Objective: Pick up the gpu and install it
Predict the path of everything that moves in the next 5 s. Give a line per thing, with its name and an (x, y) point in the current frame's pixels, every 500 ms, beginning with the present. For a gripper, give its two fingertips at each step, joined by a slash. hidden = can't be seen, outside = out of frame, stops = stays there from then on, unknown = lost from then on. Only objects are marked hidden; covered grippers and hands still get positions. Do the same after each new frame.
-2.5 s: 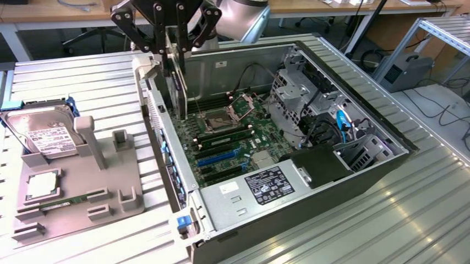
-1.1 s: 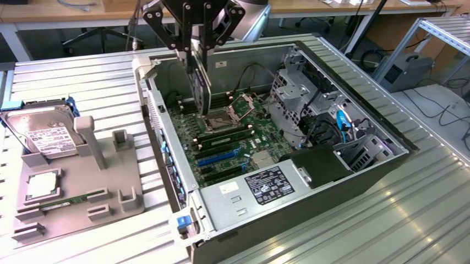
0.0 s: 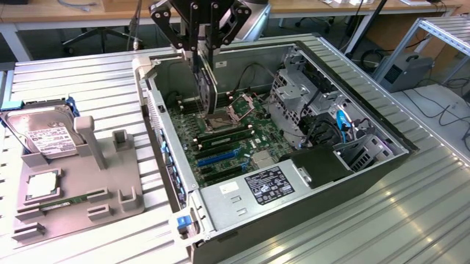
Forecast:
graphics card: (205, 80) (207, 79) (211, 79) (214, 78) (217, 78) (221, 78) (224, 78) (227, 78) (229, 78) stops
gripper: (207, 68)/(197, 69) (210, 68)/(200, 69) (213, 67)/(203, 68) (216, 67)/(206, 68) (219, 67)/(209, 68) (222, 66)/(212, 68) (225, 66)/(216, 67) (229, 67)/(219, 68) (231, 67)/(221, 69) stops

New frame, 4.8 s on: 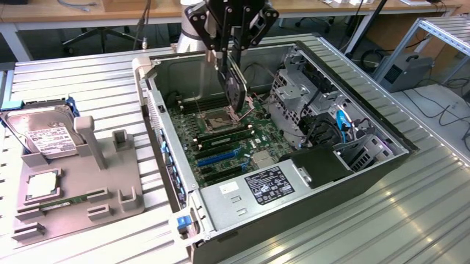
graphics card: (231, 79) (233, 80) (234, 80) (235, 81) (236, 81) (237, 82) (239, 82) (240, 83) stops
gripper: (234, 68)/(224, 70) (234, 69)/(225, 70) (236, 70)/(226, 71) (237, 70)/(227, 71) (238, 71)/(228, 72) (239, 72)/(229, 73) (240, 72)/(231, 74) (241, 73)/(232, 74) stops

